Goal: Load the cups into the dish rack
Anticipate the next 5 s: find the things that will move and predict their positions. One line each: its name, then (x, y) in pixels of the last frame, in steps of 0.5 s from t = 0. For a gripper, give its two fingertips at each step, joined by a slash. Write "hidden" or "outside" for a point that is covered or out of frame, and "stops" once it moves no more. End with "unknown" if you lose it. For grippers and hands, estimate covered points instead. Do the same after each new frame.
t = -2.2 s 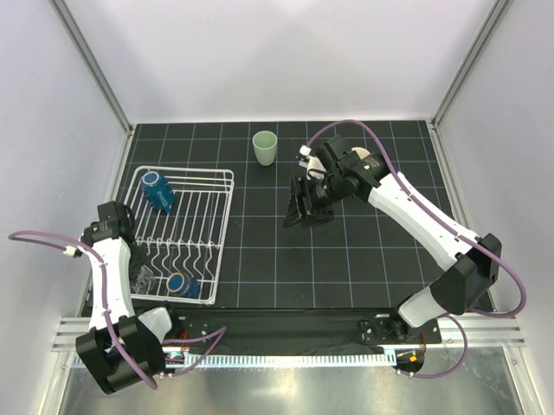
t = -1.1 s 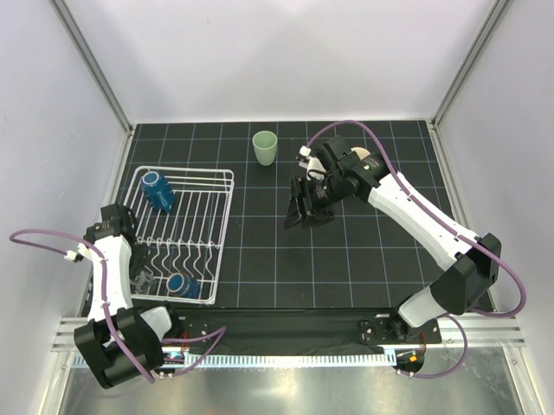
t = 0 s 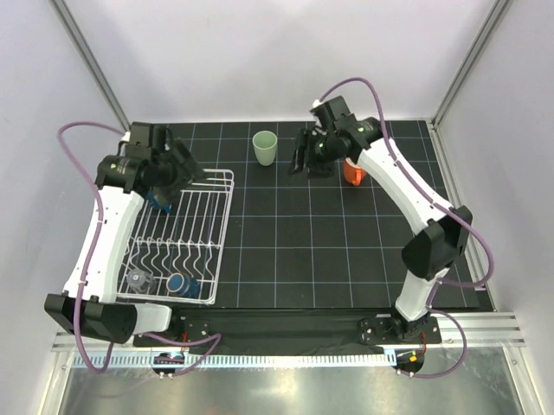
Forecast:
orange mug: (357, 166) (357, 166) (357, 166) (352, 158) (337, 124) (310, 103) (284, 113) (281, 115) (268, 130) (231, 150) hidden
robot's left gripper: (181, 195)/(205, 176) (225, 188)/(247, 179) (233, 184)/(255, 177) (246, 180)/(263, 172) (263, 174)/(280, 166) (281, 149)/(292, 141) (292, 140)/(296, 129) (292, 139)/(292, 138) (275, 154)/(277, 153) (221, 179)/(223, 178) (183, 195)/(186, 195)
robot's right gripper: (292, 173)/(309, 176) (359, 149)/(376, 157) (364, 164)/(377, 169) (364, 164)/(365, 165) (353, 154)/(353, 154) (319, 115)/(319, 115) (292, 125)/(292, 125) (286, 128)/(286, 128) (284, 146)/(288, 151) (297, 172)/(303, 176) (318, 183)/(325, 186)

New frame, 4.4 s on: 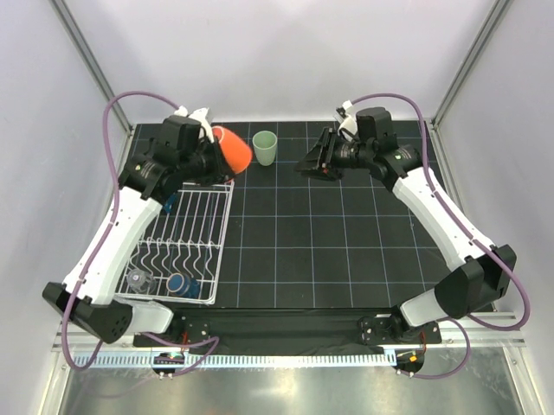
orange mug: (231, 150) hidden hidden (153, 217) (152, 219) (151, 222) stops
robot's left gripper: (230, 174)/(233, 174) (184, 195)/(187, 195) (165, 212)/(167, 211) (168, 220)/(170, 218) (162, 225)/(163, 223) (164, 228)/(165, 226) (164, 230)/(165, 228) (168, 233)/(169, 231) (164, 232)/(165, 230) (164, 234)/(166, 230) (165, 238)/(167, 231)
robot's right gripper: (295, 169)/(301, 173) (316, 182)/(324, 185) (329, 194)/(337, 196) (334, 195)/(343, 196) (334, 196)/(343, 197) stops

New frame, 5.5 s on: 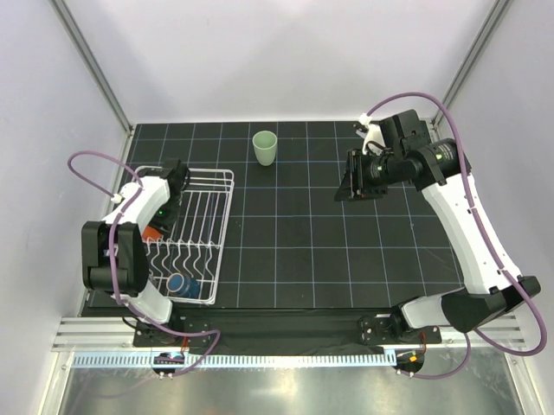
light green cup: (265, 148) (265, 148) (265, 148) (265, 148) (265, 148) (265, 148) (265, 148) (266, 154) (268, 163) (288, 181) (310, 198)
robot's left gripper: (162, 233)/(166, 223) (162, 230)/(166, 219) (177, 228)/(186, 218) (206, 212)/(224, 200) (201, 222)/(221, 212) (201, 223)/(222, 214) (202, 226)/(223, 218) (204, 225)/(224, 217) (200, 231)/(220, 222) (202, 223)/(223, 212) (225, 198)/(244, 185)
robot's right gripper: (337, 199)/(347, 199) (334, 201)/(343, 202) (321, 198)/(332, 201) (296, 158)/(311, 165) (272, 144)/(293, 151) (271, 140)/(290, 146) (270, 141)/(281, 145) (273, 146)/(276, 147) (276, 159)/(276, 159) (304, 166)/(304, 166) (340, 189)/(340, 189)

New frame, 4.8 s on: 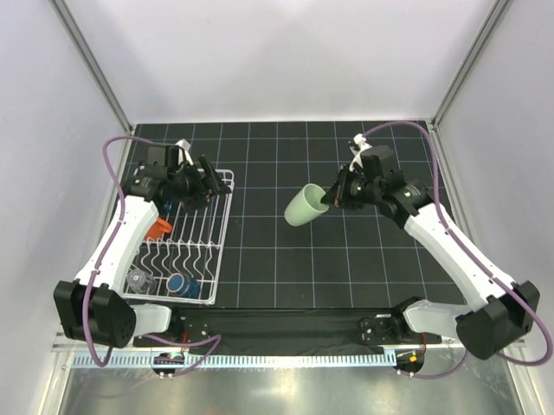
light green cup: (306, 205) (318, 188) (319, 175) (301, 169) (299, 162) (299, 158) (300, 157) (303, 158) (287, 161) (233, 177) (199, 191)
robot's left gripper: (211, 203)/(230, 191) (238, 184)/(255, 169) (264, 164)/(268, 143) (277, 154)/(273, 138) (287, 163)/(279, 152) (292, 166)/(283, 155) (295, 166)/(287, 155) (296, 166)/(291, 157) (287, 167)/(293, 158) (206, 184)/(222, 171) (189, 191)/(206, 179)
robot's right gripper: (324, 200)/(324, 200) (352, 181)/(352, 181) (336, 167)/(336, 167) (319, 160)/(319, 160) (317, 155)/(317, 155) (316, 155)/(316, 155) (317, 155)/(317, 155) (318, 158)/(321, 160) (335, 160)/(354, 169) (334, 173)/(354, 183) (334, 177)/(355, 186)

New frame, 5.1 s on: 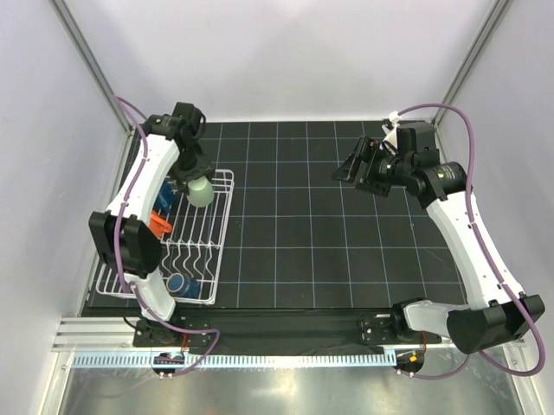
light green cup: (200, 190) (205, 192) (209, 194) (212, 194) (209, 193) (206, 193) (207, 193) (208, 193) (209, 193) (209, 193) hidden
robot's left gripper: (190, 192)/(208, 182) (196, 192)/(213, 183) (202, 197)/(218, 189) (203, 194)/(220, 186) (201, 194)/(217, 186) (199, 194)/(215, 186) (191, 195)/(218, 185) (186, 192)/(214, 180) (188, 185)/(216, 168) (239, 188)/(264, 179) (253, 213)/(278, 207)
robot's right gripper: (334, 177)/(355, 186) (336, 178)/(358, 187) (340, 180)/(362, 187) (339, 179)/(361, 186) (338, 179)/(361, 186) (338, 179)/(360, 186) (338, 180)/(360, 187) (337, 180)/(359, 187) (336, 182)/(359, 190) (329, 208)/(357, 213) (330, 236)/(354, 239)

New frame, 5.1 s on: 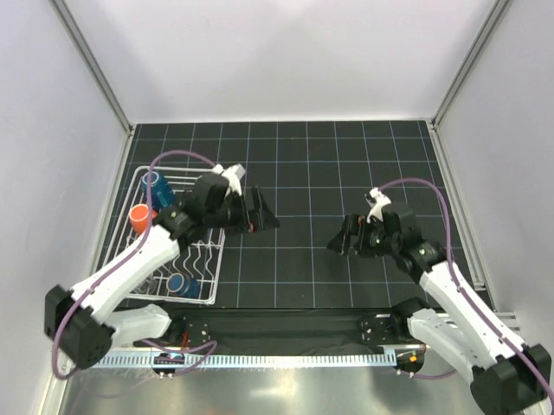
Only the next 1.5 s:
robot's left gripper: (253, 227)/(278, 222) (250, 247)/(262, 250) (245, 252)/(239, 261) (245, 252)/(238, 262)
robot's right gripper: (330, 245)/(353, 246) (328, 257)/(341, 251) (334, 244)/(347, 244) (337, 242)/(351, 244)

